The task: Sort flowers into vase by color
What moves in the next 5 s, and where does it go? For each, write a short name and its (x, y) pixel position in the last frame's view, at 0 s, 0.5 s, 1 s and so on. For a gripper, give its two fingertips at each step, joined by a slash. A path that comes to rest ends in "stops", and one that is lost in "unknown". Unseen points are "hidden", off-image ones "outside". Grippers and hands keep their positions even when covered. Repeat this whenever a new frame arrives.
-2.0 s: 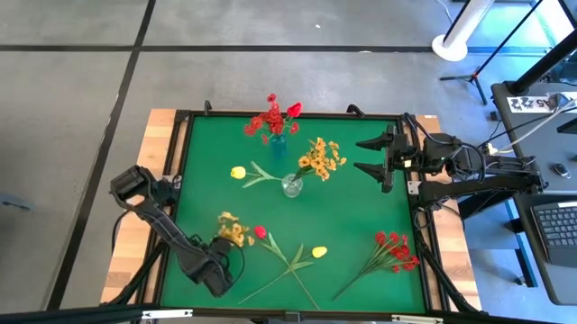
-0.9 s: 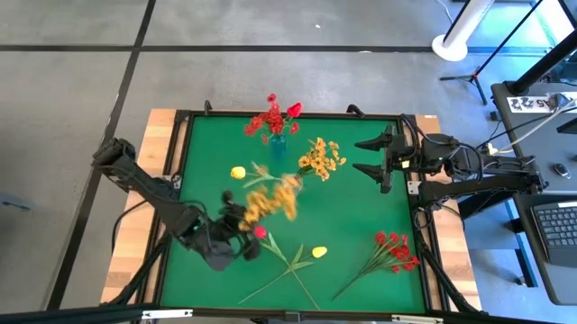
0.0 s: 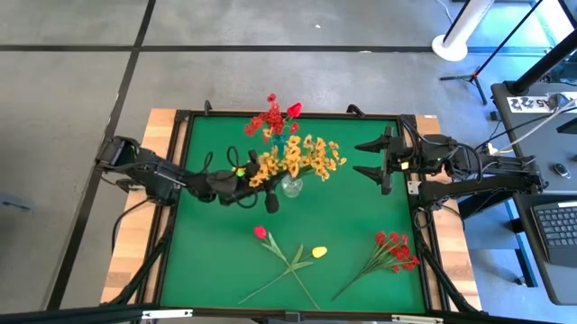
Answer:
yellow daisy bunch: (285, 165) (288, 168) (291, 171) (292, 174) (291, 176) (291, 179) (292, 180) (291, 182) stops
yellow tulip: (263, 177) (263, 176) (262, 176) (260, 177) (256, 177) (250, 179) (244, 181) (239, 182) (231, 182) (224, 182) (215, 185)
robot's left gripper: (291, 168)/(291, 169) (295, 168)/(296, 169) (295, 172)/(296, 175) (292, 171)/(297, 183) (286, 172)/(292, 185) (279, 173)/(285, 187) (273, 181)/(278, 196) (265, 178)/(271, 193) (261, 177)/(267, 192) (249, 181)/(253, 198) (241, 188)/(244, 204)
robot's right gripper: (353, 167)/(355, 148) (352, 168)/(354, 149) (352, 168)/(354, 149) (352, 168)/(354, 149) (352, 168)/(354, 149) (352, 168)/(354, 149) (352, 168)/(354, 149) (352, 169)/(354, 151) (352, 169)/(354, 151) (353, 175)/(354, 156) (360, 193)/(359, 177)

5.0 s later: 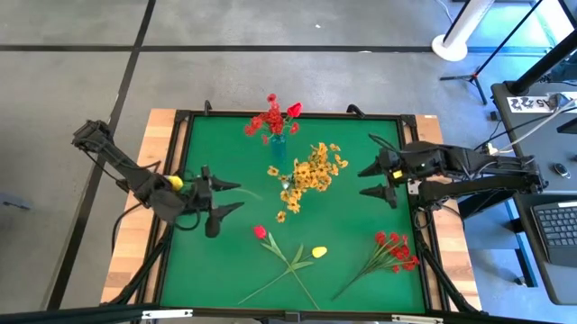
yellow tulip: (215, 185) (216, 188) (216, 189) (215, 185) (219, 177) (230, 174) (239, 176) (241, 179) (240, 182) (241, 179) (252, 166)
robot's left gripper: (241, 188)/(244, 204) (237, 197)/(240, 213) (239, 193)/(242, 209) (238, 187)/(239, 203) (243, 167)/(245, 183) (249, 164)/(252, 180) (262, 168)/(266, 185) (264, 176)/(266, 194) (263, 181)/(264, 199) (258, 189)/(256, 210) (229, 185)/(230, 206)
robot's right gripper: (360, 193)/(359, 177) (358, 210)/(357, 195) (356, 217)/(354, 201) (349, 223)/(340, 205) (306, 200)/(306, 176) (272, 199)/(274, 176) (271, 200)/(273, 177) (273, 189)/(275, 182) (276, 185)/(276, 184) (281, 180)/(281, 180) (294, 170)/(294, 170)

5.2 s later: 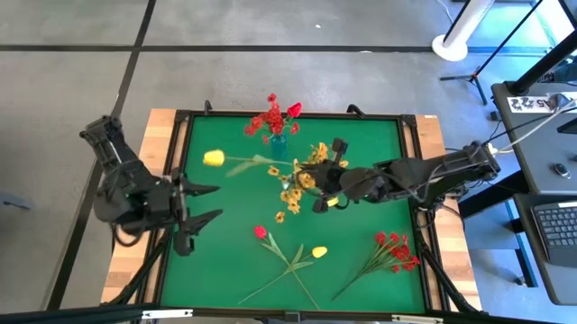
yellow tulip: (256, 161) (267, 166) (266, 181) (265, 190) (264, 191) (265, 188) (268, 182) (268, 178) (243, 181) (252, 168) (254, 167)
green tulip leaf: (262, 159) (278, 164) (276, 179) (275, 189) (274, 190) (274, 199) (276, 222) stops
robot's left gripper: (219, 191)/(221, 212) (229, 213)/(229, 233) (254, 200)/(253, 220) (277, 179)/(275, 199) (287, 175)/(286, 195) (286, 181)/(286, 190) (286, 188)/(286, 189) (284, 181)/(284, 181) (255, 180)/(255, 180) (256, 169)/(256, 169) (264, 167)/(264, 167)
robot's right gripper: (302, 166)/(302, 166) (314, 173)/(314, 173) (313, 185)/(313, 185) (310, 190)/(310, 190) (307, 193)/(307, 193) (307, 193)/(307, 193) (303, 191)/(303, 191) (309, 195)/(308, 185) (330, 188)/(329, 171) (343, 176)/(345, 160) (343, 174)/(345, 158)

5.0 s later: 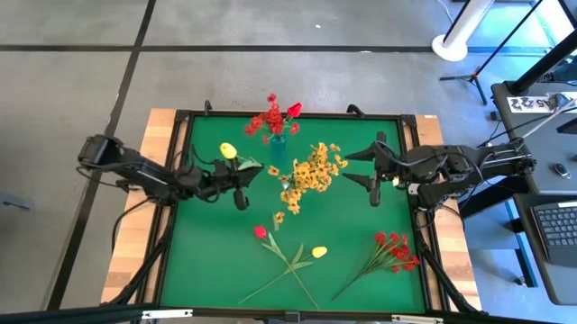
yellow daisy bunch: (292, 185) (294, 184) (296, 185) (299, 186) (301, 187) stops
yellow tulip: (254, 167) (262, 168) (266, 171) (270, 173) (273, 176) (267, 173) (262, 170) stops
yellow daisy bunch: (317, 166) (316, 161) (314, 159) (313, 158) (311, 156) (307, 154) (302, 152) stops
robot's left gripper: (264, 167)/(264, 167) (271, 167)/(271, 167) (285, 176)/(285, 176) (282, 173)/(284, 179) (277, 176)/(282, 189) (261, 186)/(266, 198) (258, 193)/(263, 205) (256, 198)/(260, 211) (253, 182)/(259, 193) (249, 174)/(256, 183) (250, 174)/(254, 183)
robot's right gripper: (343, 174)/(345, 158) (342, 175)/(344, 159) (339, 177)/(341, 161) (339, 177)/(341, 161) (339, 177)/(341, 161) (339, 177)/(342, 162) (341, 178)/(343, 163) (347, 176)/(350, 160) (353, 178)/(356, 165) (351, 190)/(354, 174) (359, 199)/(359, 183)

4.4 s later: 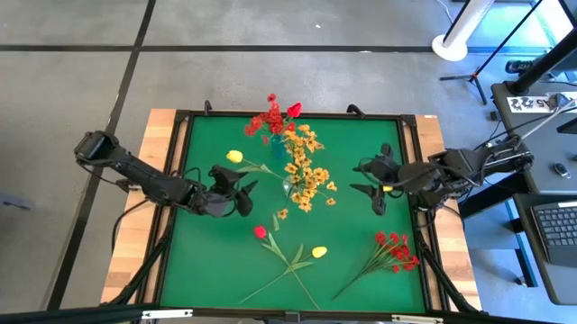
yellow tulip: (261, 169) (261, 169) (261, 169) (264, 171) (268, 173) (275, 174) (276, 176) (273, 181) (270, 185) stops
robot's left gripper: (249, 173)/(257, 182) (250, 177)/(253, 186) (254, 162)/(259, 171) (262, 162)/(264, 168) (270, 167)/(270, 167) (276, 168)/(277, 168) (278, 172)/(279, 173) (276, 171)/(279, 183) (265, 171)/(271, 186) (262, 175)/(268, 190) (256, 173)/(262, 190)
robot's right gripper: (351, 185)/(354, 171) (356, 200)/(357, 184) (368, 195)/(367, 180) stops

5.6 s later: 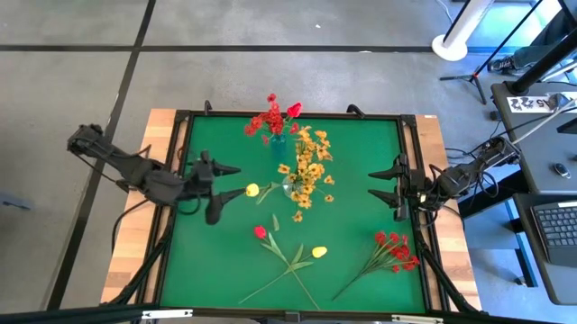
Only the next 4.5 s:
robot's left gripper: (242, 172)/(245, 191) (228, 204)/(228, 222) (238, 222)/(241, 237) (253, 238)/(256, 253) (265, 250)/(268, 263) (267, 247)/(272, 258) (262, 244)/(269, 252) (258, 256)/(265, 263) (260, 248)/(267, 256) (261, 245)/(269, 253)
robot's right gripper: (368, 191)/(369, 176) (368, 191)/(368, 176) (368, 191)/(368, 176) (366, 192)/(367, 178) (364, 196)/(365, 182) stops

